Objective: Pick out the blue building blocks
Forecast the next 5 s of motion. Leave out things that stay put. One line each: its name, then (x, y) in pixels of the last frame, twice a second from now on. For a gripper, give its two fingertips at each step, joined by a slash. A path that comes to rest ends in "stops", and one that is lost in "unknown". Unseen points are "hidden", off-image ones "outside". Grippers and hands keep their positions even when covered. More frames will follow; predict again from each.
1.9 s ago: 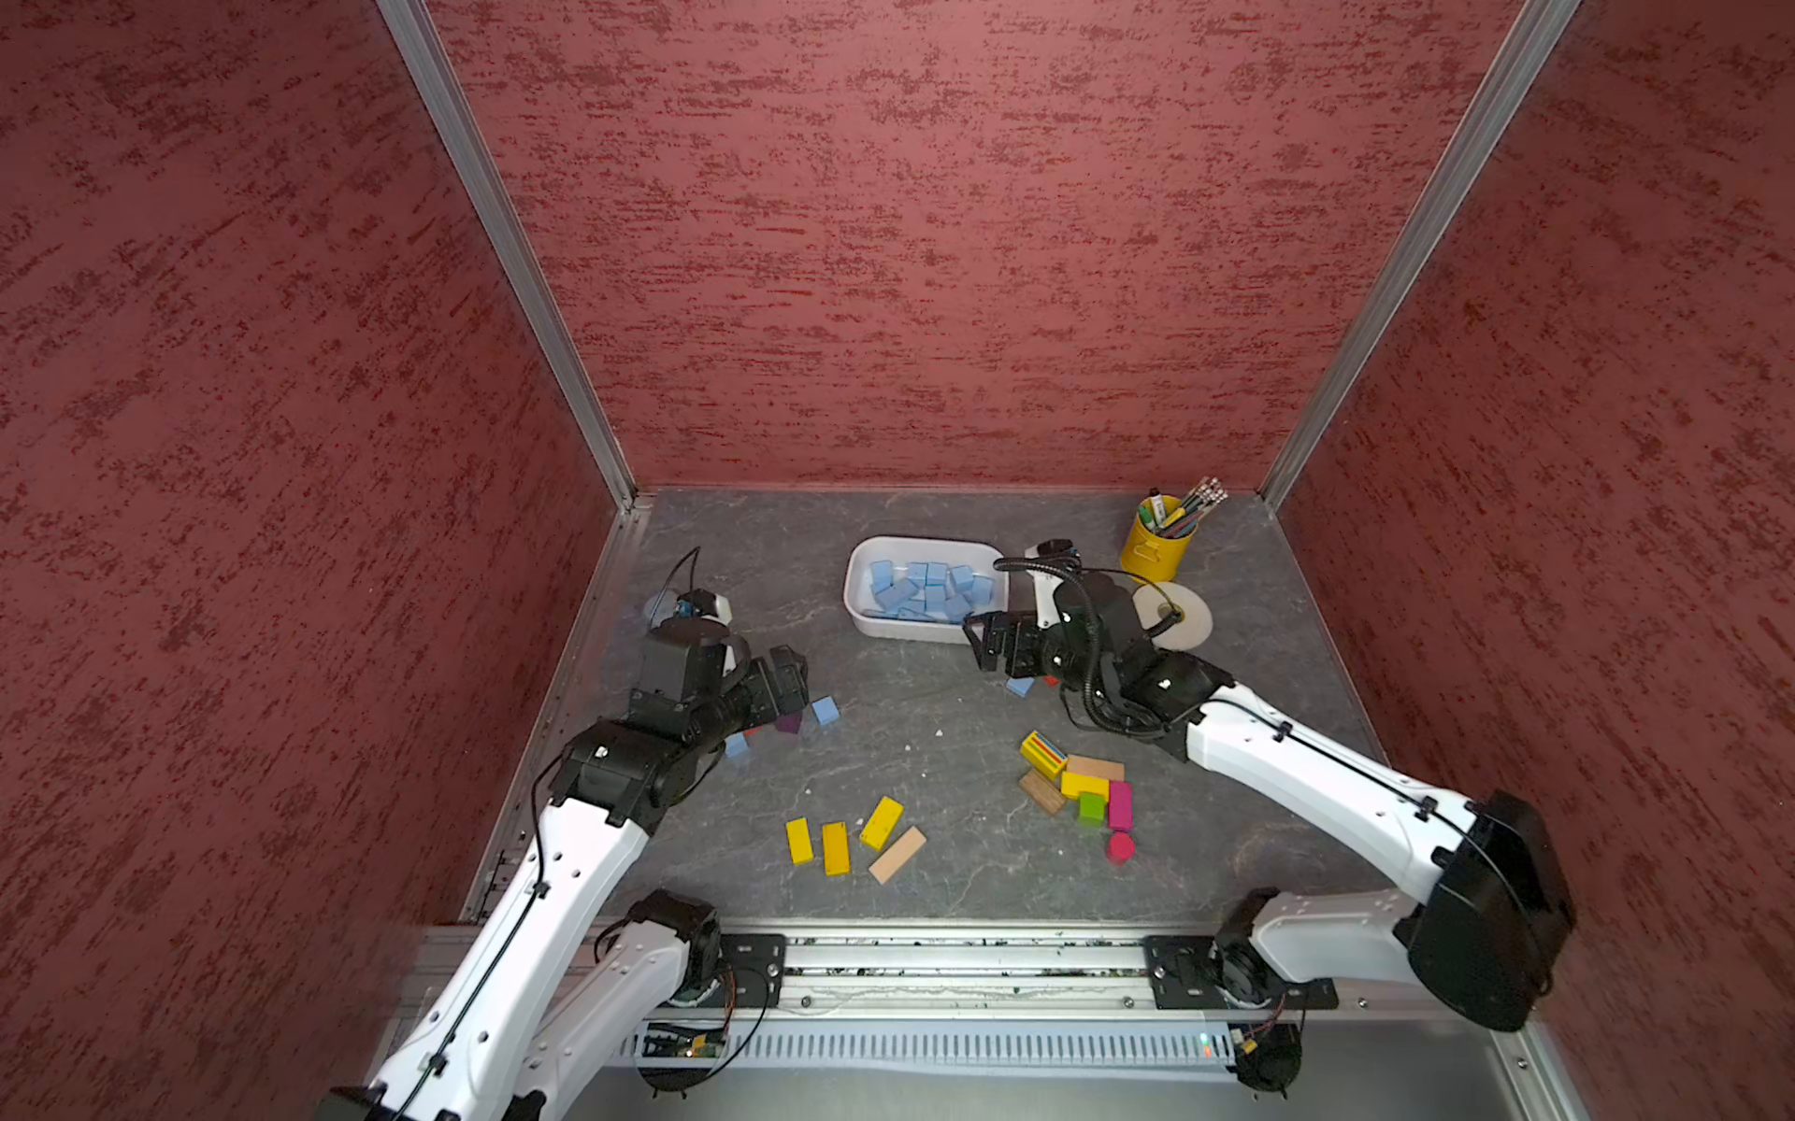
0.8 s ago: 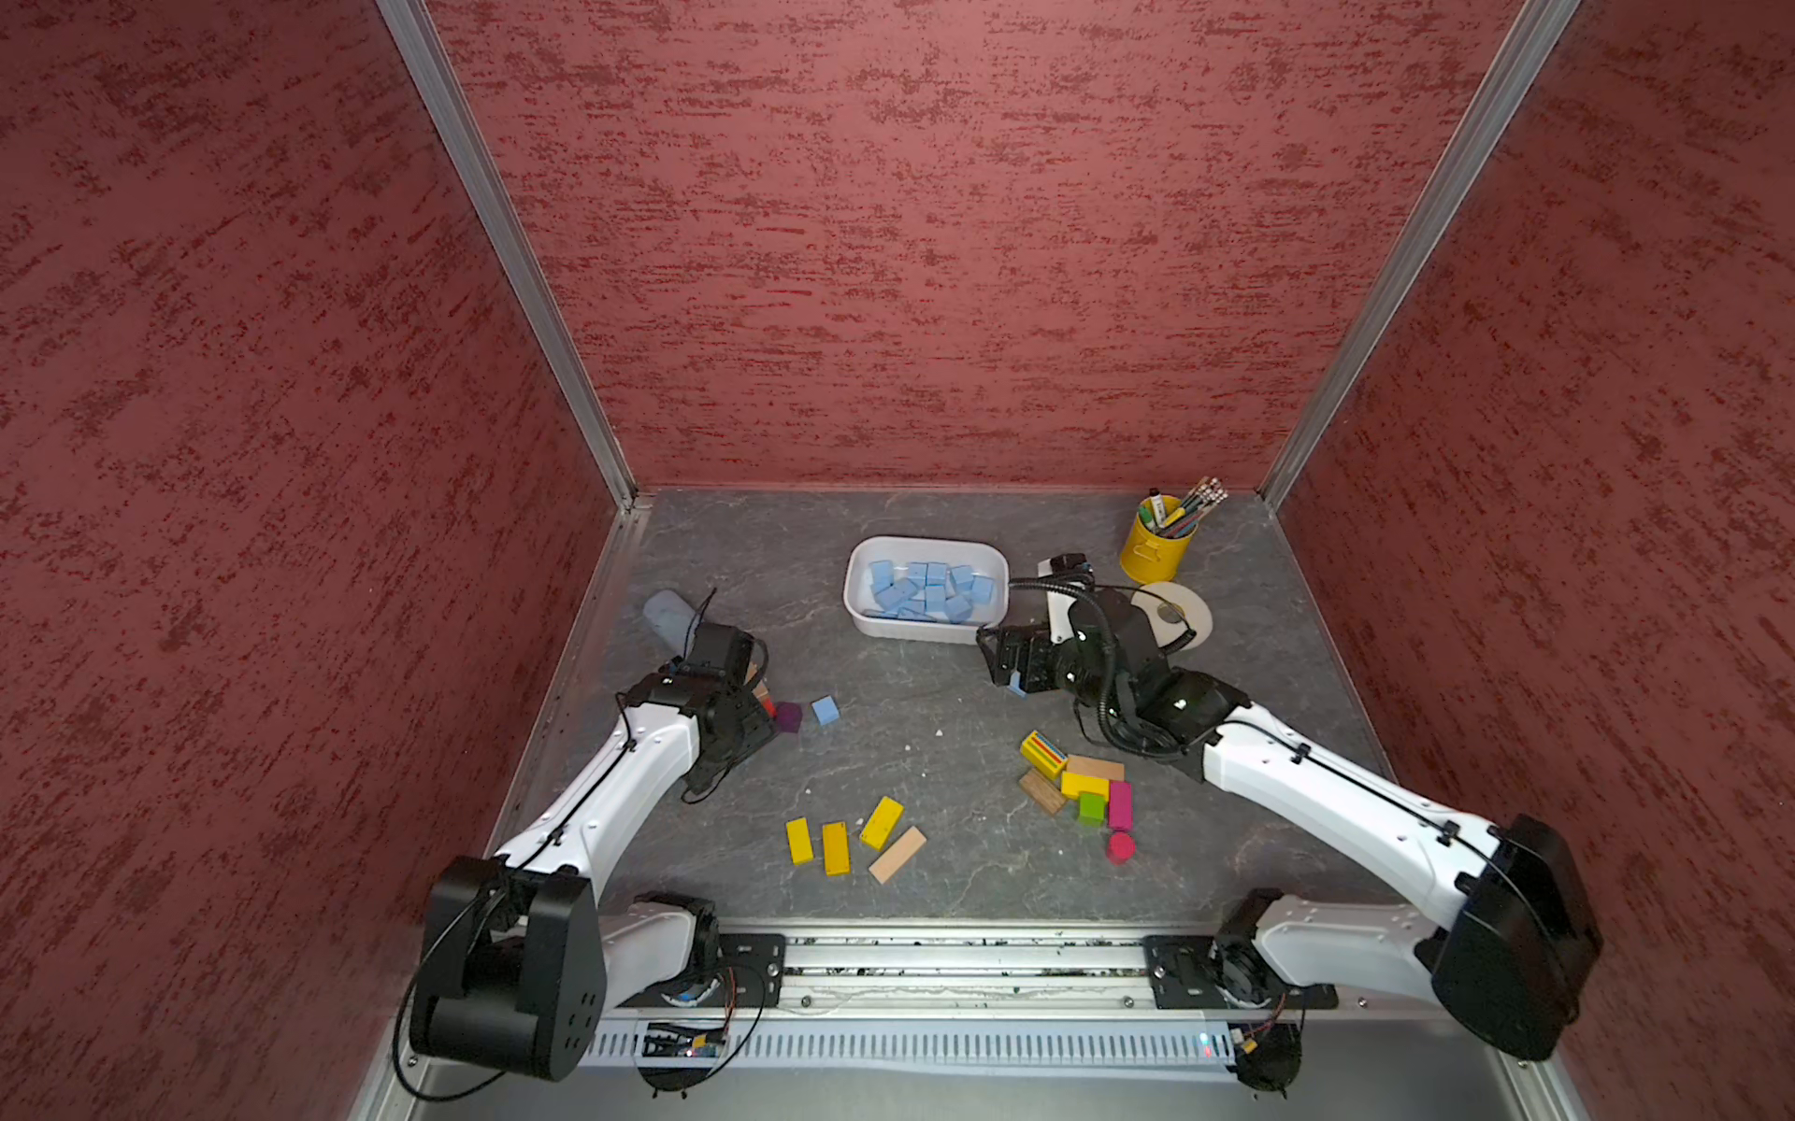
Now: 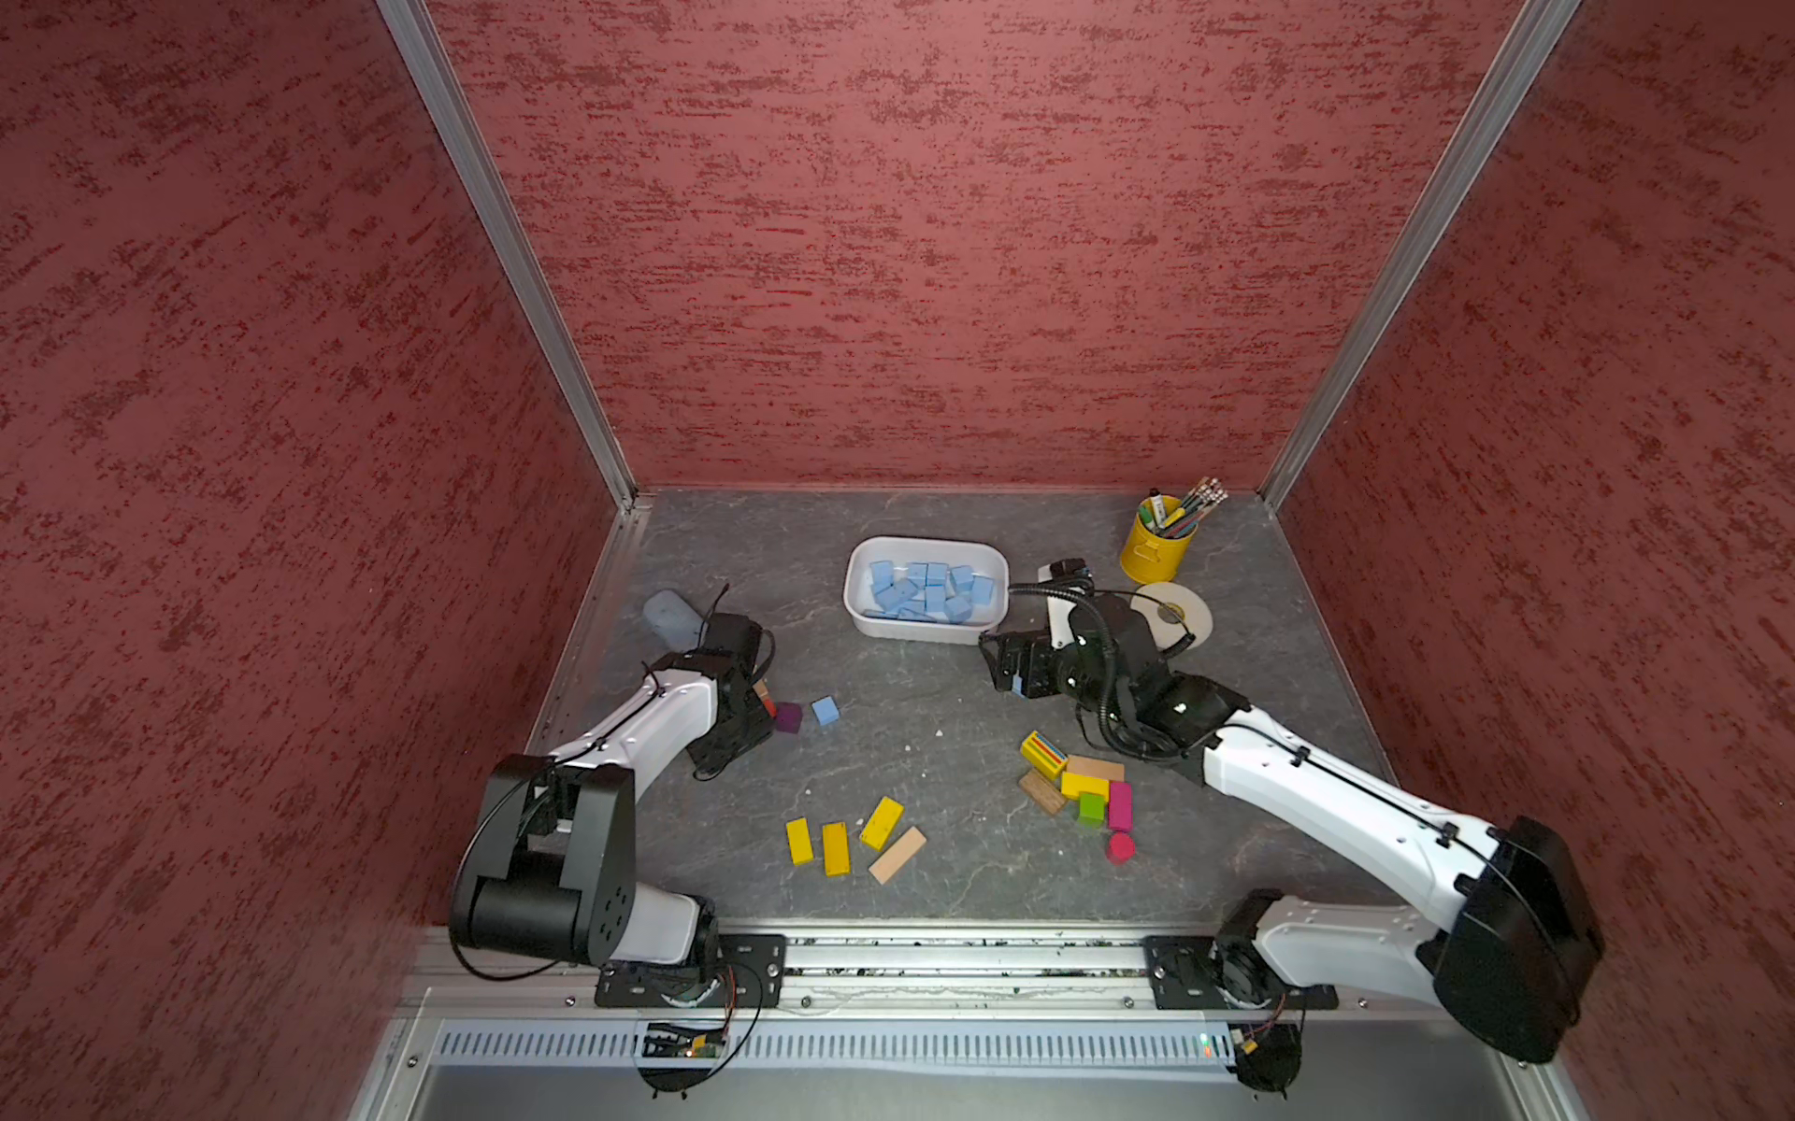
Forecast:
robot's left gripper: (721, 757)/(749, 738) (724, 749)/(742, 737) (748, 700)/(765, 686) (804, 673)/(821, 659) (870, 614)/(886, 603) (903, 591)/(919, 583) (907, 609)/(933, 597) (894, 601)/(943, 578) (866, 586)/(926, 560) (818, 610)/(880, 597) (824, 653)/(881, 663)
robot's right gripper: (979, 642)/(1042, 633) (979, 643)/(1041, 633) (979, 643)/(1041, 633) (979, 643)/(1041, 634) (982, 642)/(1045, 632) (987, 644)/(1050, 634) (992, 648)/(1055, 639) (994, 647)/(1058, 639) (996, 651)/(1061, 643) (997, 674)/(1062, 664) (995, 703)/(1058, 694)

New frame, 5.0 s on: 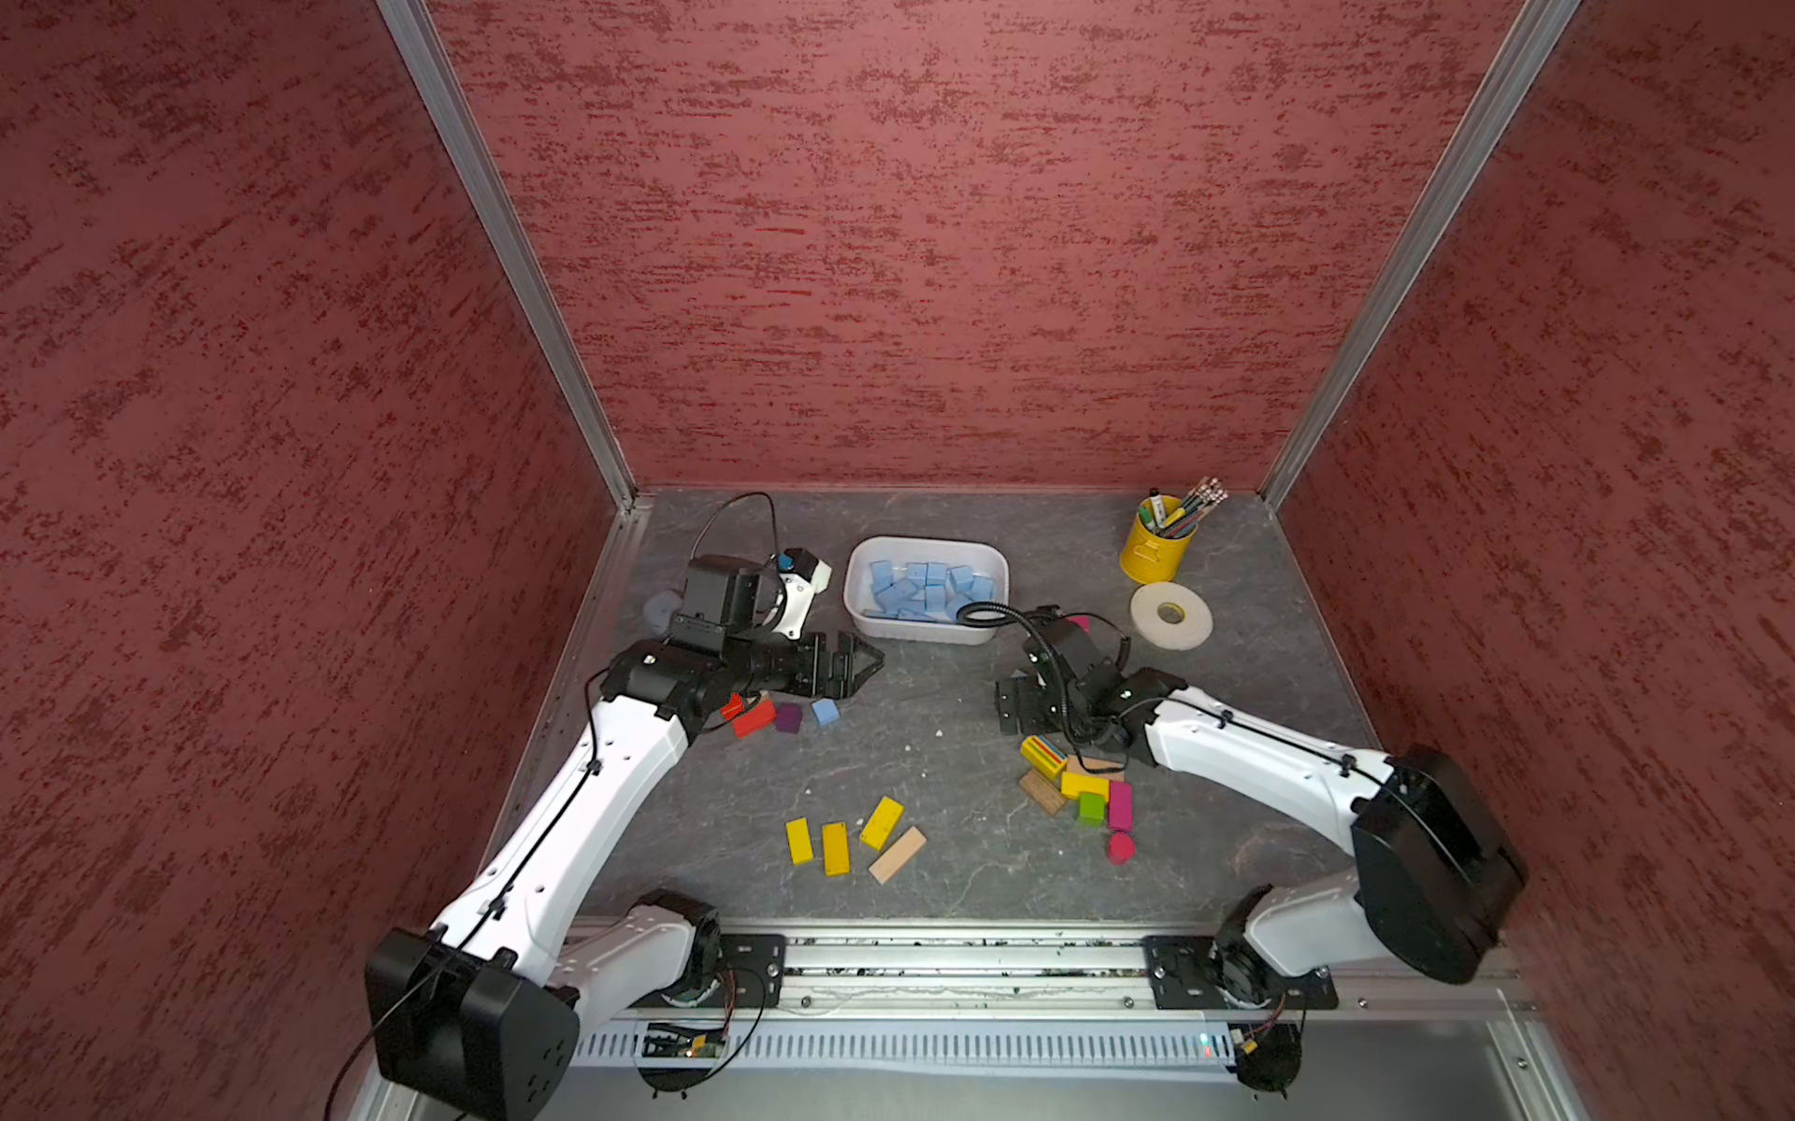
robot's left gripper: (824, 652)/(881, 660) (822, 647)/(878, 669) (816, 645)/(873, 670) (815, 648)/(872, 673) (815, 648)/(872, 673) (815, 648)/(872, 673) (810, 645)/(869, 671) (805, 645)/(865, 671) (803, 644)/(862, 670) (797, 643)/(858, 666) (775, 677)/(837, 653)
robot's right gripper: (996, 702)/(1059, 693) (990, 702)/(1040, 700) (997, 691)/(1043, 701) (1002, 668)/(1037, 681) (1007, 674)/(1033, 684) (1011, 675)/(1029, 682) (1005, 640)/(1024, 647) (964, 581)/(983, 586) (934, 588)/(951, 592) (916, 589)/(958, 598) (937, 561)/(996, 570)

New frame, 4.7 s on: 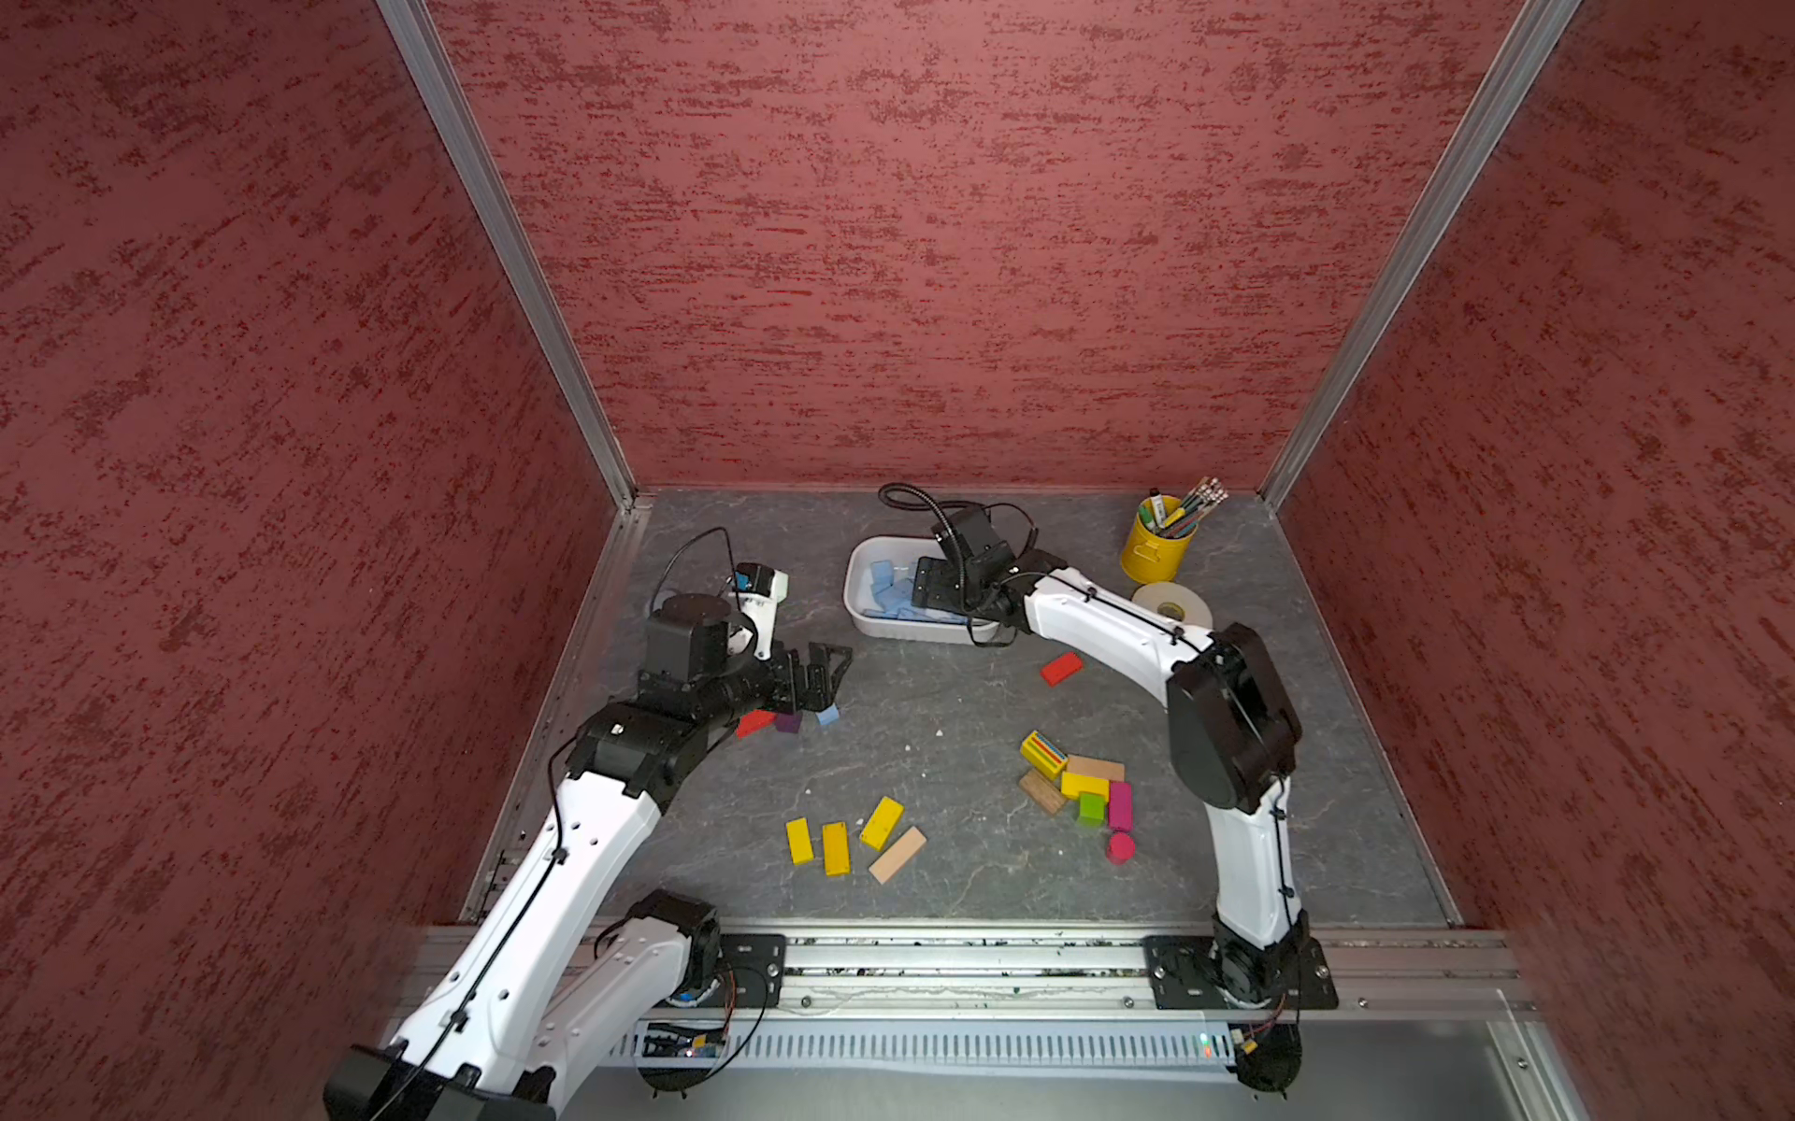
robot's left gripper: (785, 647)/(849, 654) (771, 701)/(834, 667) (799, 729)/(861, 701) (817, 725)/(862, 705) (813, 720)/(848, 704) (813, 721)/(838, 710) (817, 722)/(836, 714) (827, 682)/(845, 673) (859, 601)/(878, 592) (887, 591)/(905, 584) (888, 603)/(905, 596)
robot's right gripper: (921, 581)/(972, 591) (954, 580)/(1015, 586) (987, 617)/(1046, 620) (991, 625)/(1050, 628) (994, 629)/(1053, 631) (994, 629)/(1053, 631) (994, 630)/(1053, 632) (995, 632)/(1054, 634) (1000, 630)/(1059, 632) (1012, 633)/(1074, 635) (1019, 639)/(1081, 641)

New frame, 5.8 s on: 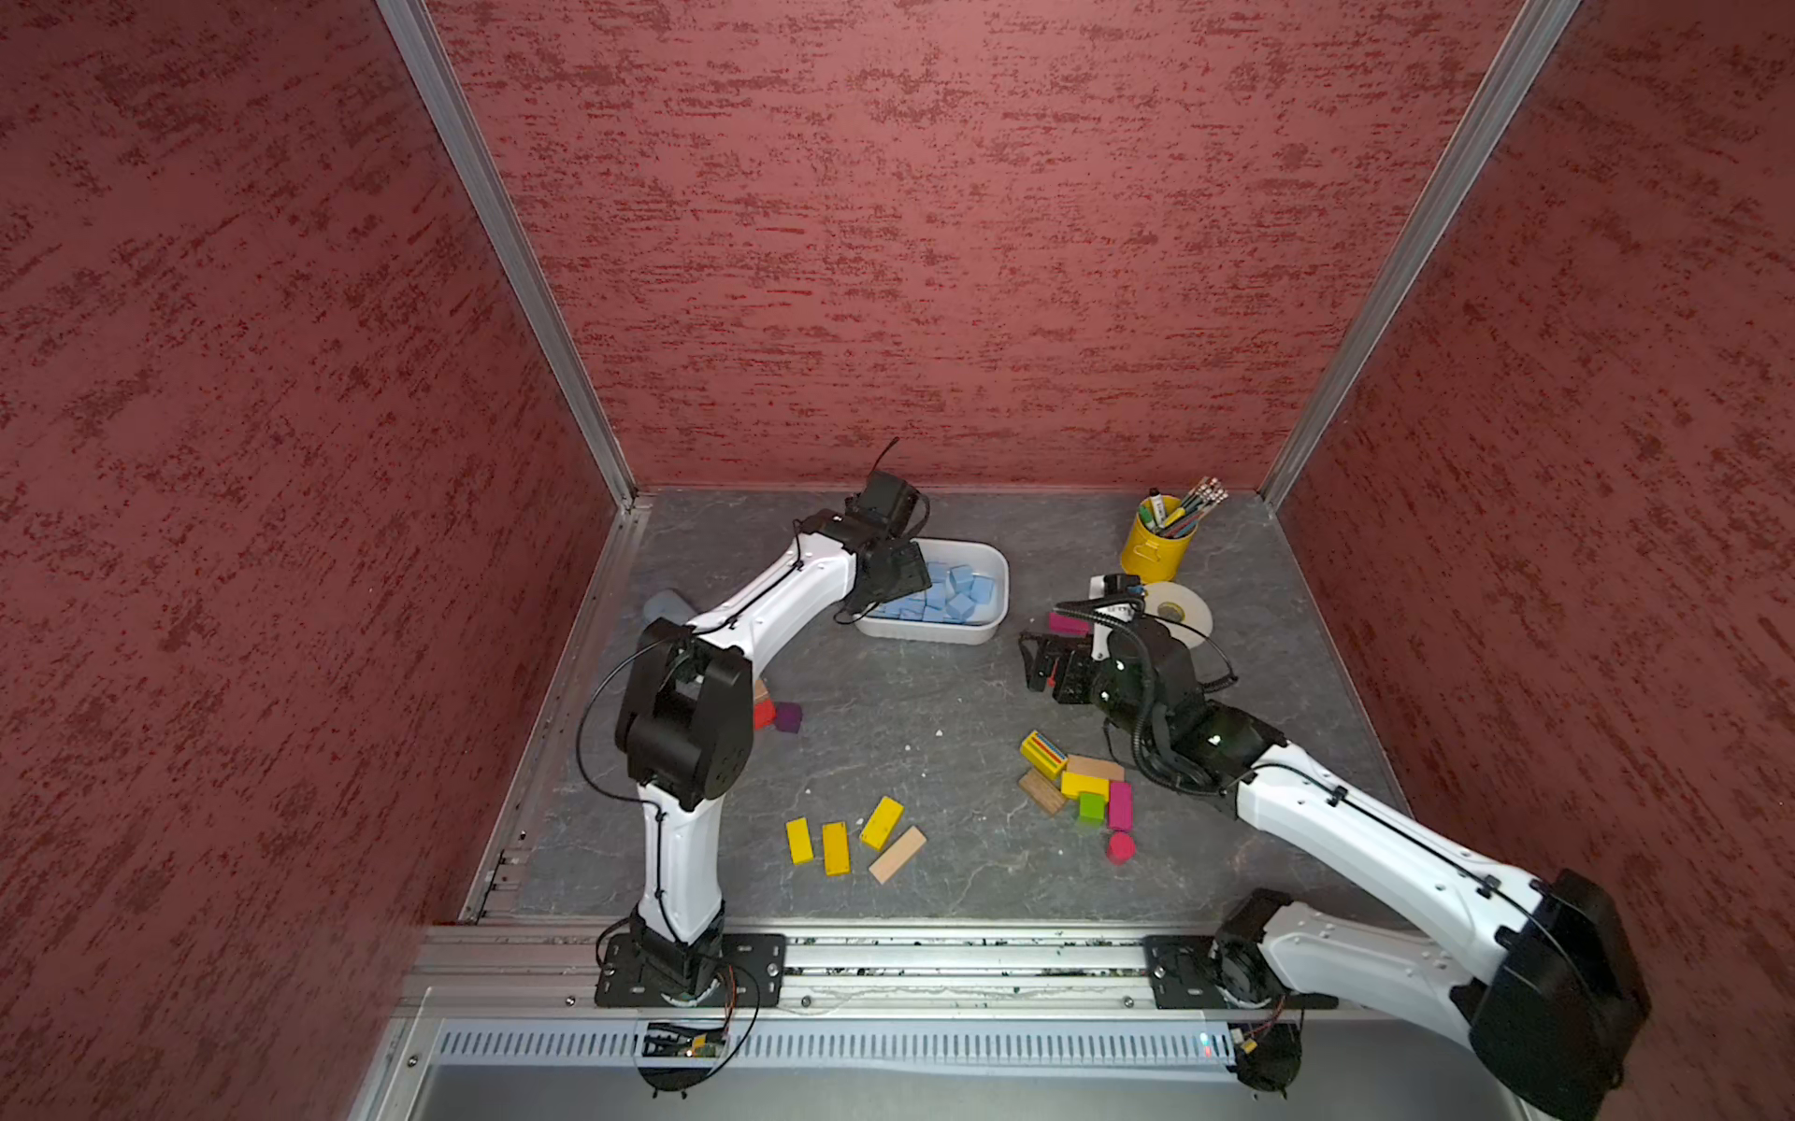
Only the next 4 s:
robot's left gripper: (870, 594)/(916, 578) (812, 602)/(882, 585) (726, 638)/(801, 619) (706, 658)/(776, 638) (677, 643)/(748, 625) (665, 645)/(732, 627) (701, 627)/(764, 623) stops
robot's right gripper: (1022, 637)/(1084, 640) (1041, 632)/(1106, 637) (1087, 647)/(1156, 653) (1120, 636)/(1198, 640) (1149, 626)/(1224, 635) (1168, 617)/(1241, 625) stops

